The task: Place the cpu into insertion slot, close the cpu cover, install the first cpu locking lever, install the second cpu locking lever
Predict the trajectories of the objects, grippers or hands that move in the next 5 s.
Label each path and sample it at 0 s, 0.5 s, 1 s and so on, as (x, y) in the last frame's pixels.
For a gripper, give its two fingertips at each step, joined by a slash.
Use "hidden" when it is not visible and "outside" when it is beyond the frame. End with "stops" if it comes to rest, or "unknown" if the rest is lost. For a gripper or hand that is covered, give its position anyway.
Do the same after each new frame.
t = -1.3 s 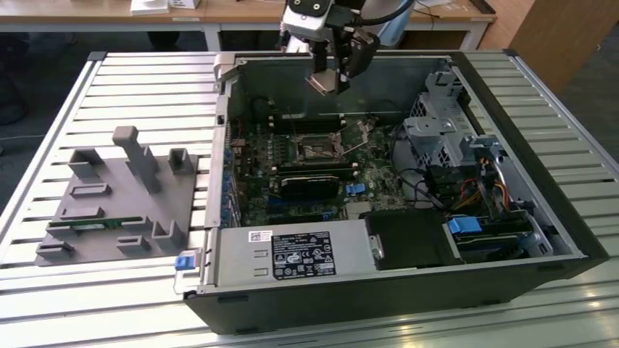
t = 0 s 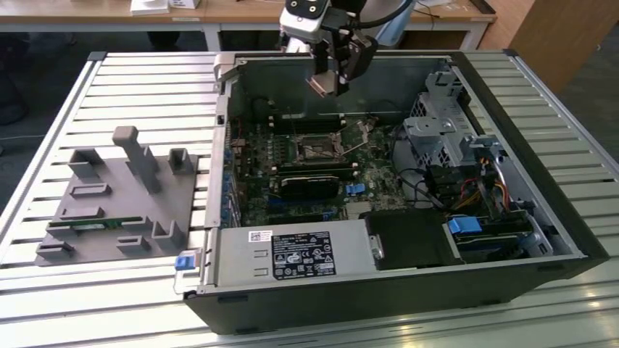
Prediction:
silver cpu chip: (327, 83) (327, 84) (327, 85) (327, 86) (327, 88) (327, 90) (326, 92) (326, 94) stops
gripper: (338, 102)/(321, 86) (338, 103)/(321, 87) (338, 104)/(321, 87) (338, 105)/(321, 88) (338, 107)/(322, 90) (337, 110)/(323, 92) (336, 113)/(325, 95) (335, 115)/(325, 96) stops

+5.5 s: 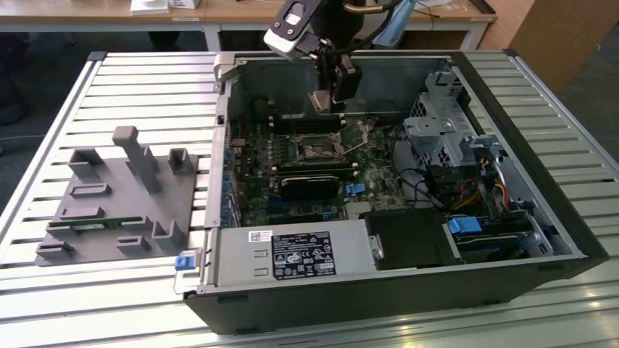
silver cpu chip: (326, 101) (325, 103) (325, 105) (325, 107) (324, 109) (324, 111) stops
gripper: (334, 120)/(325, 101) (333, 124)/(326, 105) (333, 126)/(327, 107) (333, 127)/(326, 108) (332, 128)/(326, 110) (332, 130)/(326, 111) (331, 131)/(326, 112) stops

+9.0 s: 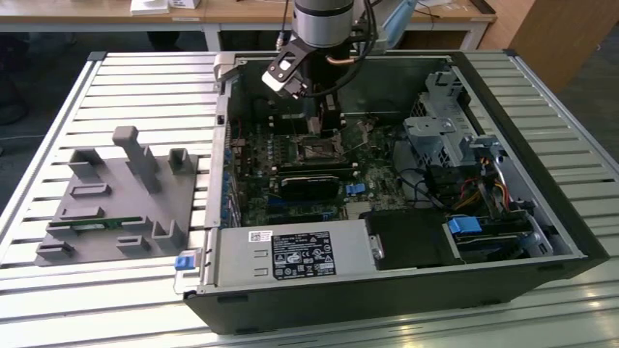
gripper: (325, 143)/(321, 126) (325, 144)/(321, 127) (325, 145)/(321, 127) (325, 146)/(321, 128) (325, 147)/(321, 130) (325, 148)/(321, 131) (325, 149)/(321, 132) (324, 151)/(320, 133) (324, 152)/(320, 135) stops

